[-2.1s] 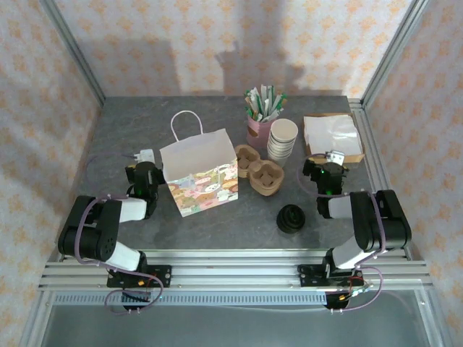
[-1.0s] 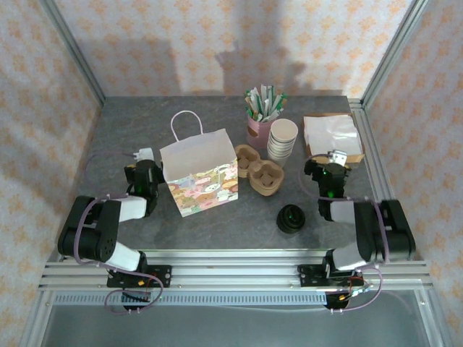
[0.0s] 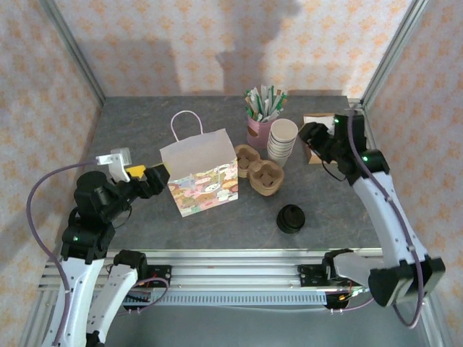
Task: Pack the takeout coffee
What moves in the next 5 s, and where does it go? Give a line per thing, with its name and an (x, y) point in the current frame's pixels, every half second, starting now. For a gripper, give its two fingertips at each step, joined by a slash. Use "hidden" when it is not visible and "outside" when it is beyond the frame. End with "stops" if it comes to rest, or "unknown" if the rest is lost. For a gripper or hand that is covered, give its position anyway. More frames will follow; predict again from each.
paper coffee cup: (283, 136) (283, 136) (283, 136) (281, 136) (281, 127) (285, 122) (271, 172) (255, 208) (247, 215) (244, 218) (244, 218)
robot's left gripper: (144, 166)/(166, 164) (149, 175)/(168, 175) (150, 177)/(169, 176) (151, 177)/(169, 176) (152, 177)/(169, 176) (149, 177)/(167, 176) (144, 178)/(163, 175) (144, 179)/(163, 175) (147, 182)/(165, 180) (166, 193)/(177, 192) (172, 199)/(183, 199)
robot's right gripper: (304, 132)/(312, 140) (294, 137)/(300, 143) (294, 134)/(299, 139) (295, 134)/(296, 135) (296, 127)/(296, 127) (307, 113)/(307, 113) (292, 166)/(292, 166) (260, 211)/(260, 211) (256, 210)/(262, 211) (264, 195)/(279, 199) (286, 207)/(307, 217)

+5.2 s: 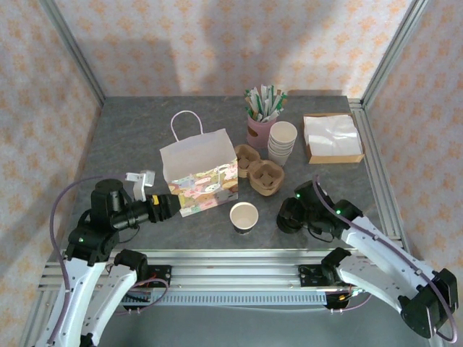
black cup lid: (292, 216) (292, 216) (290, 216) (293, 206) (257, 209) (243, 215) stops
robot's right gripper: (286, 210)/(307, 220) (285, 211)/(304, 221) (286, 211)/(302, 220) (290, 203)/(307, 210) (252, 207)/(271, 204) (240, 214)/(258, 209) (237, 215)/(255, 209) (238, 217)/(256, 211) stops

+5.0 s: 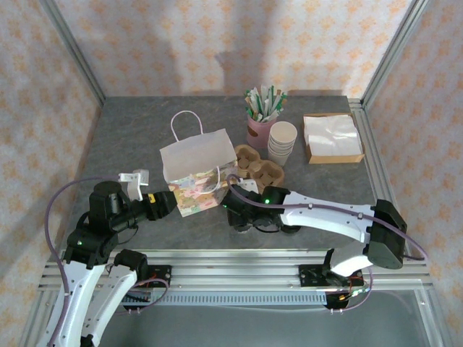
robot's left gripper: (165, 196)/(178, 194) (165, 196)/(178, 194) (165, 196)/(178, 194) (165, 196)/(178, 194) (163, 196)/(176, 194) (160, 190)/(174, 188) stops
robot's right gripper: (237, 217)/(254, 214) (239, 213)/(260, 212) (244, 215)/(268, 213) (243, 213)/(266, 211) (248, 198)/(272, 194) (276, 157)/(288, 152) (255, 165)/(265, 157) (251, 165)/(260, 157) (252, 170)/(260, 162) stops

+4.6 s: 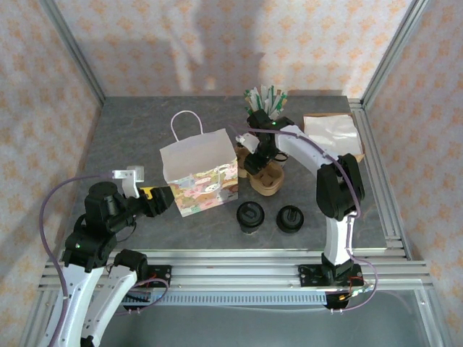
patterned paper bag: (200, 172) (200, 172) (200, 173) (200, 173) (199, 170) (195, 165) (193, 160) (192, 159) stops
robot's left gripper: (160, 188)/(174, 187) (160, 188)/(174, 187) (151, 183)/(168, 181) (148, 173)/(166, 166) (160, 157)/(165, 156) (163, 146)/(163, 146) (165, 136)/(165, 136) (166, 133)/(167, 134) (128, 123)/(149, 123) (121, 141)/(141, 132) (143, 171)/(165, 154)

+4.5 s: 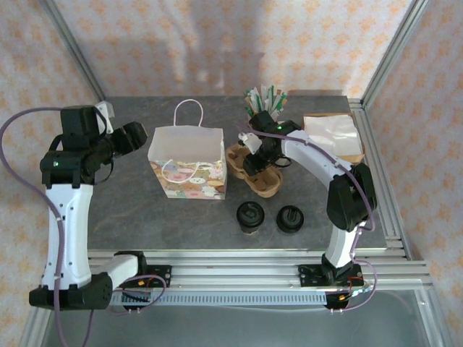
patterned paper bag: (189, 162) (190, 162) (191, 161) (193, 161) (197, 156) (202, 171) (204, 182) (203, 185) stops
brown pulp cup carrier: (254, 168) (258, 161) (263, 153) (260, 149) (248, 148) (228, 144) (211, 141) (201, 149) (196, 158) (195, 168) (197, 171)
robot's left gripper: (121, 141)/(141, 132) (143, 170)/(165, 154) (149, 170)/(162, 151) (162, 163)/(170, 152) (169, 155)/(171, 154) (177, 162)/(177, 162) (172, 170)/(172, 170) (170, 172)/(171, 172) (161, 175)/(172, 165) (135, 169)/(151, 159) (130, 168)/(147, 157)
robot's right gripper: (249, 172)/(256, 167) (253, 163)/(260, 158) (261, 158)/(269, 153) (258, 152)/(266, 146) (246, 152)/(253, 145) (227, 152)/(235, 144) (208, 141)/(217, 135) (192, 156)/(200, 151) (192, 161)/(200, 155) (192, 170)/(199, 163) (195, 174)/(201, 166)

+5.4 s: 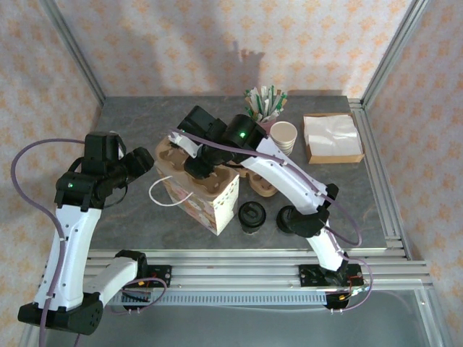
brown pulp cup carrier: (196, 168) (193, 165) (195, 167) (196, 170) (199, 173) (201, 176) (202, 178) (202, 177) (202, 177) (201, 180) (201, 183)
robot's left gripper: (131, 169)/(147, 158) (132, 169)/(147, 159) (132, 170)/(147, 160) (130, 170)/(145, 160) (131, 170)/(146, 160) (131, 170)/(147, 160) (134, 170)/(150, 161) (143, 168)/(162, 159) (146, 168)/(165, 160) (145, 167)/(164, 159) (144, 166)/(164, 156)
robot's right gripper: (192, 169)/(198, 161) (189, 166)/(194, 158) (190, 168)/(196, 160) (194, 172)/(199, 165) (197, 174)/(203, 167) (201, 177)/(207, 170) (201, 180)/(206, 173) (200, 178)/(206, 172) (201, 178)/(207, 172) (202, 181)/(207, 174) (201, 184)/(206, 178)

